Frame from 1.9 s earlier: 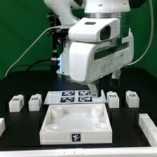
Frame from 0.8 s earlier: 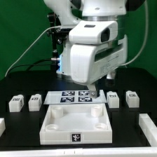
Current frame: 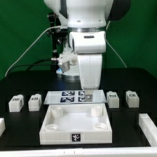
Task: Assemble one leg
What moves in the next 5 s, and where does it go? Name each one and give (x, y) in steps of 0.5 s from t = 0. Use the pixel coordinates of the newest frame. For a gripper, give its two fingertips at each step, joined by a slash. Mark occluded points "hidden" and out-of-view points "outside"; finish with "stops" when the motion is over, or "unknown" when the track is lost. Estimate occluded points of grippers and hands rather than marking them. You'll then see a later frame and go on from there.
white square tabletop: (76, 123) (76, 123) (76, 123) (77, 124) (78, 124) (82, 126) (107, 132) (112, 133) stops
gripper: (88, 99)/(86, 89) (75, 112)/(75, 102) (75, 116)/(74, 106) (74, 111)/(74, 110) (74, 111)/(74, 110) (81, 113)/(81, 112) (105, 119)/(105, 118) (104, 120)/(104, 119) (105, 125)/(102, 114) (105, 126)/(102, 114) (107, 114)/(106, 104)

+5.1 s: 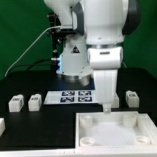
white table leg with tags: (132, 99) (132, 99) (132, 99) (132, 99) (132, 99) (132, 99) (132, 99) (132, 99) (132, 95) (131, 85) (133, 76)
gripper: (109, 109)/(111, 100) (130, 97)/(148, 91) (129, 99)/(151, 94) (132, 94)/(154, 92) (127, 95)/(149, 93) (125, 97)/(145, 96) (123, 99)/(143, 99) (129, 99)/(138, 99) (129, 99)/(138, 99) (124, 84)/(134, 82) (123, 76)/(134, 74)

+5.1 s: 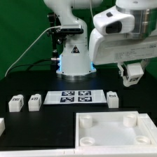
white table leg with tags: (133, 74) (134, 78) (139, 88) (143, 98) (145, 106) (144, 113) (144, 120) (144, 124) (145, 125) stops
gripper: (126, 75)/(137, 73) (127, 78)/(139, 76) (141, 83)/(154, 80) (136, 91)/(149, 89) (138, 101)/(151, 99) (133, 113)/(146, 111) (136, 117)/(149, 115) (136, 122)/(148, 121) (134, 123)/(150, 121) (128, 124)/(156, 121) (128, 124)/(156, 121)

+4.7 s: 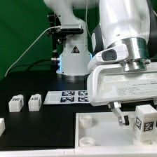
gripper: (128, 124)/(156, 121) (129, 121)/(156, 117) (133, 115)/outside (130, 118)/outside (136, 117)/(154, 113) (138, 115)/(154, 115) (140, 114)/(151, 120) (145, 113)/(150, 121) (142, 111)/(154, 122) (127, 114)/outside (128, 120)/outside

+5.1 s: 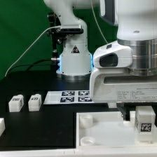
gripper: (128, 120)/outside (137, 119)/(152, 122) (142, 117)/(150, 123) (144, 117)/(150, 123) (134, 116)/outside (129, 120)/outside (138, 119)/(156, 119) (138, 119)/(152, 122) (143, 119)/(147, 124) (136, 117)/(155, 127) (129, 121)/outside

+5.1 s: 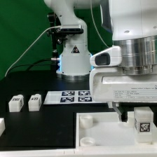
gripper: (127, 121)/outside (129, 120)/outside (136, 118)/(152, 119) (137, 117)/(147, 122) (140, 117)/(144, 123) (134, 117)/outside (129, 120)/outside (129, 120)/outside (136, 119)/(149, 122) (143, 117)/(143, 123) (139, 116)/(145, 127)

